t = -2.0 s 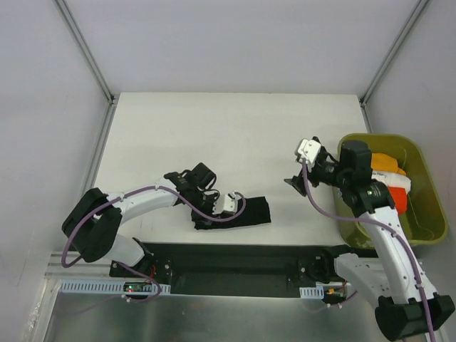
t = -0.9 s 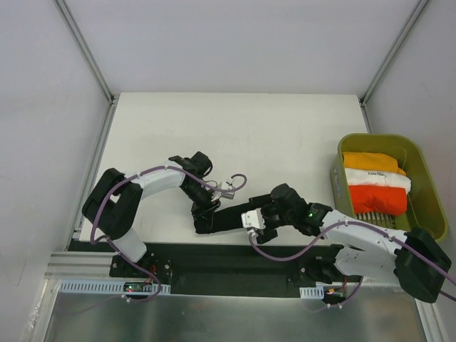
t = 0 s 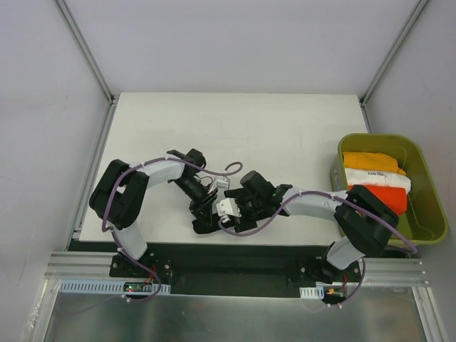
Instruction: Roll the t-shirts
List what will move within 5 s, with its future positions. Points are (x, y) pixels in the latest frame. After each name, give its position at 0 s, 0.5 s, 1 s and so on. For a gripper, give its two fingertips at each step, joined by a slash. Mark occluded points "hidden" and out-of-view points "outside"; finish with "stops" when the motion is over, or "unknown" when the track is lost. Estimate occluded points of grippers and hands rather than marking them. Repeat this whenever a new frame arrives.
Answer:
black rolled t-shirt: (232, 217) (229, 214) (261, 185) (302, 155) (367, 149) (375, 177) (369, 158) (305, 152) (260, 171) (253, 187) (255, 192)
robot's left gripper: (212, 221)/(212, 224) (210, 215)/(210, 219) (197, 160)/(201, 167) (194, 165)/(197, 173) (196, 176)/(199, 184) (192, 189)/(195, 197) (194, 174)/(197, 183) (188, 131)/(195, 141) (194, 149)/(200, 164) (219, 172)/(223, 193) (229, 184)/(231, 203)
robot's right gripper: (237, 226)/(230, 203) (232, 221)/(228, 213) (254, 215)/(250, 208) (296, 155)/(294, 145) (379, 146)/(383, 136) (371, 186)/(375, 179) (390, 157)/(396, 147) (303, 148)/(303, 138) (253, 169)/(252, 160) (252, 194)/(251, 185) (255, 196)/(254, 187)

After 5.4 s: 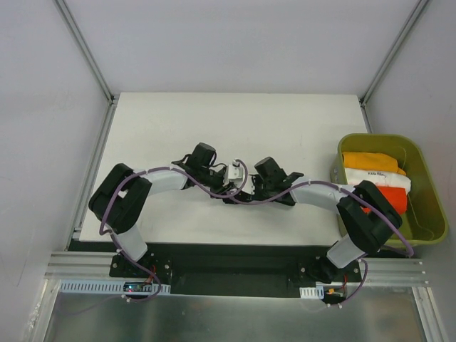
black rolled t-shirt: (258, 194) (259, 201) (259, 210) (258, 213) (259, 218) (260, 223) (259, 218) (257, 214) (257, 213) (258, 210) (260, 204)
robot's left gripper: (235, 192)/(235, 197) (235, 203)/(235, 204) (233, 212)/(233, 214) (233, 213)/(232, 215) (233, 213)/(233, 215) (235, 217)/(235, 219) (231, 197)/(231, 202) (240, 188)/(238, 202) (248, 198)/(244, 212) (251, 197)/(248, 210) (250, 194)/(250, 205)
robot's right gripper: (259, 195)/(260, 186) (272, 208)/(271, 184) (300, 193)/(316, 175) (283, 223)/(283, 197) (278, 219)/(277, 206) (281, 234)/(280, 229) (279, 225)/(279, 221) (277, 215)/(277, 214) (275, 214)/(275, 213) (292, 179)/(298, 169) (276, 207)/(280, 182)

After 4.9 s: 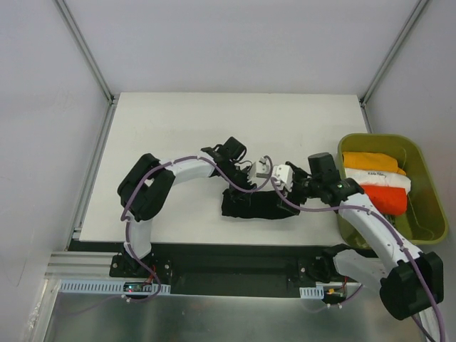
black rolled t-shirt: (260, 204) (258, 203) (256, 203) (259, 204) (258, 203) (257, 199) (263, 182) (322, 170) (406, 172) (401, 191) (365, 188)
olive green bin: (390, 189) (390, 189) (390, 189) (390, 189) (390, 189) (390, 189) (390, 189) (390, 189) (390, 189) (389, 189) (362, 188)
yellow rolled t-shirt: (373, 162) (373, 162) (373, 162) (373, 162) (373, 162) (373, 162) (373, 162) (373, 162) (373, 162) (372, 162) (355, 161)
white rolled t-shirt: (378, 179) (378, 179) (378, 179) (378, 179) (378, 179) (378, 179) (378, 179) (378, 179) (378, 179) (376, 179) (355, 177)
orange rolled t-shirt: (378, 199) (378, 199) (378, 199) (378, 199) (378, 199) (378, 199) (378, 199) (378, 199) (378, 199) (376, 200) (351, 200)
robot's left gripper: (250, 194)/(251, 205) (247, 194)/(249, 203) (245, 194)/(246, 203) (247, 184)/(251, 198) (221, 156)/(229, 164) (216, 152)/(225, 159) (214, 149)/(222, 156) (203, 142)/(212, 153) (191, 150)/(201, 165) (182, 154)/(192, 171) (180, 155)/(190, 172)
robot's right gripper: (278, 206)/(283, 181) (264, 202)/(266, 179) (263, 202)/(264, 178) (269, 215)/(267, 190) (258, 222)/(254, 197) (256, 214)/(252, 193) (256, 198)/(254, 191) (316, 164)/(316, 155) (404, 178)/(411, 171) (391, 194)/(396, 188) (353, 205)/(355, 198)

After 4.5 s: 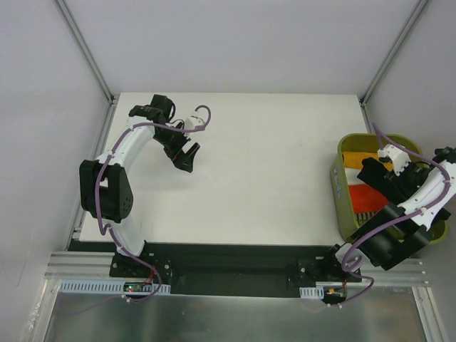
black rolled t-shirt: (403, 191) (367, 188) (346, 187) (340, 199) (331, 216) (329, 220) stops
olive green bin: (390, 189) (364, 188) (343, 188) (338, 189) (338, 189) (337, 189) (334, 188) (331, 188) stops
yellow rolled t-shirt: (373, 162) (356, 162) (342, 162) (338, 162) (338, 162) (337, 162) (331, 162) (326, 162) stops
white rolled t-shirt: (378, 179) (356, 177) (338, 177) (332, 177) (332, 177) (331, 178) (327, 178) (323, 179) stops
orange rolled t-shirt: (378, 199) (352, 200) (332, 200) (326, 198) (326, 196) (326, 195) (323, 197) (321, 198) stops
robot's left gripper: (182, 154)/(192, 170) (180, 155)/(190, 172) (183, 156)/(192, 172) (184, 156)/(194, 172) (187, 155)/(197, 170) (189, 155)/(199, 170) (193, 155)/(202, 170) (196, 153)/(205, 167) (196, 154)/(205, 168) (196, 155)/(205, 169) (195, 160)/(205, 173)
robot's right gripper: (391, 194)/(397, 188) (355, 206)/(358, 199) (336, 188)/(337, 180) (332, 202)/(333, 194) (321, 222)/(320, 214) (317, 237)/(316, 229) (324, 222)/(324, 195) (316, 198)/(320, 176) (303, 190)/(306, 181) (301, 207)/(302, 195) (299, 220)/(300, 206)

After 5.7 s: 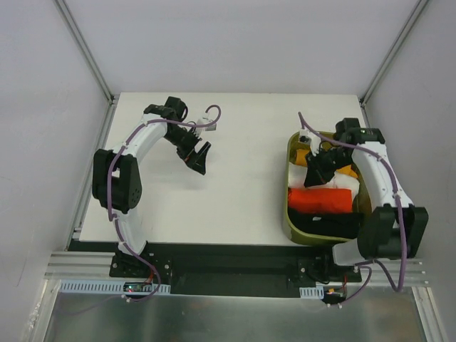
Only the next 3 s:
robot's right gripper: (305, 185)/(305, 185) (348, 191)/(348, 191) (348, 223)/(348, 223) (347, 232)/(347, 232) (326, 196)/(326, 196) (298, 220)/(298, 220) (293, 231)/(293, 231)

